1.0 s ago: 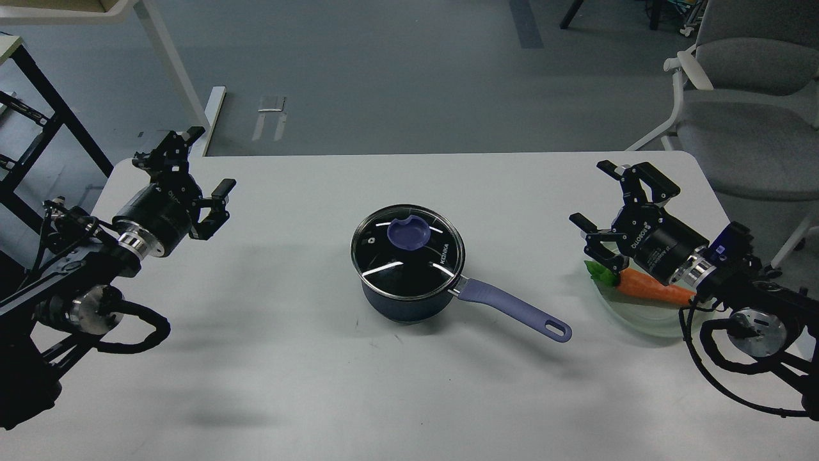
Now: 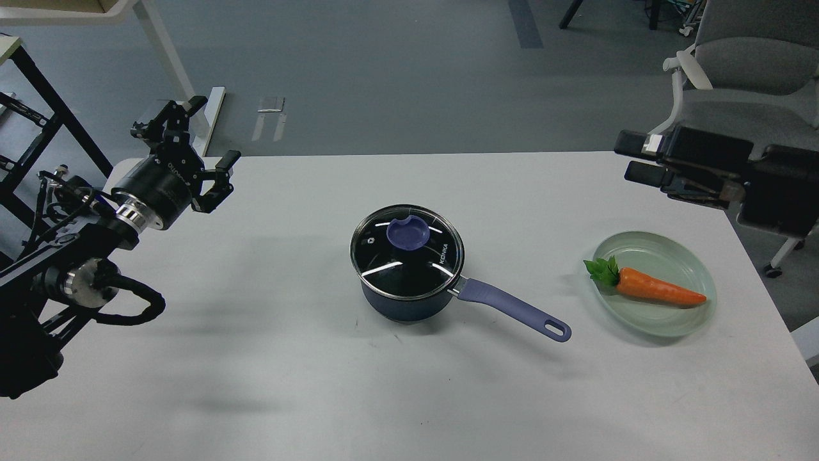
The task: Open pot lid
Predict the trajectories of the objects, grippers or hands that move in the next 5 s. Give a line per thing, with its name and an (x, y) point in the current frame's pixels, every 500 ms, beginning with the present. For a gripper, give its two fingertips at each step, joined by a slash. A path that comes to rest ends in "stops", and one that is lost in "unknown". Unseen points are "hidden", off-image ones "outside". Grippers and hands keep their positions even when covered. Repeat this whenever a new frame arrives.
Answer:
robot's left gripper: (203, 99)/(235, 149) (211, 97)/(243, 147) (211, 97)/(243, 147) (206, 92)/(240, 143) (206, 92)/(240, 143) (218, 87)/(245, 138) (342, 141)/(316, 142) (405, 248)/(381, 201) (411, 266)/(389, 221) (409, 270)/(387, 228) (410, 257)/(401, 240)
robot's right gripper: (622, 127)/(626, 162) (551, 271)/(578, 247) (511, 326)/(532, 286) (495, 341)/(508, 304) (507, 331)/(514, 311) (510, 321)/(515, 307) (512, 320)/(517, 306) (516, 325)/(520, 311) stops

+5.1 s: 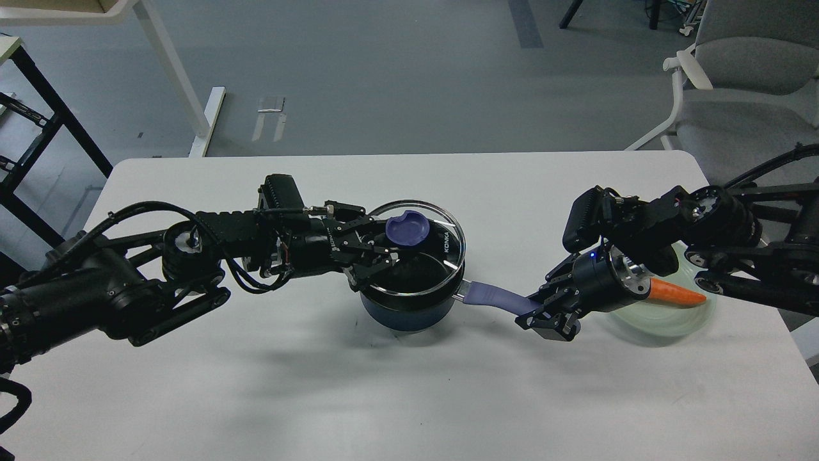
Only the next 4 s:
glass lid with blue knob: (408, 247) (339, 224) (228, 245) (188, 295) (199, 296) stops
robot's left gripper: (409, 252)/(400, 235) (334, 216)/(323, 199) (218, 261)/(205, 244) (186, 304)/(170, 286) (194, 308)/(161, 273) (175, 180)/(139, 188) (149, 75)/(160, 128) (175, 73)/(202, 129) (180, 105)/(220, 156)
robot's right gripper: (517, 325)/(522, 311) (518, 324)/(523, 310) (518, 324)/(523, 309) (518, 324)/(524, 309) (520, 323)/(526, 308) (520, 324)/(526, 308) (522, 325)/(540, 282) (532, 141)/(561, 141) (640, 49)/(621, 108)

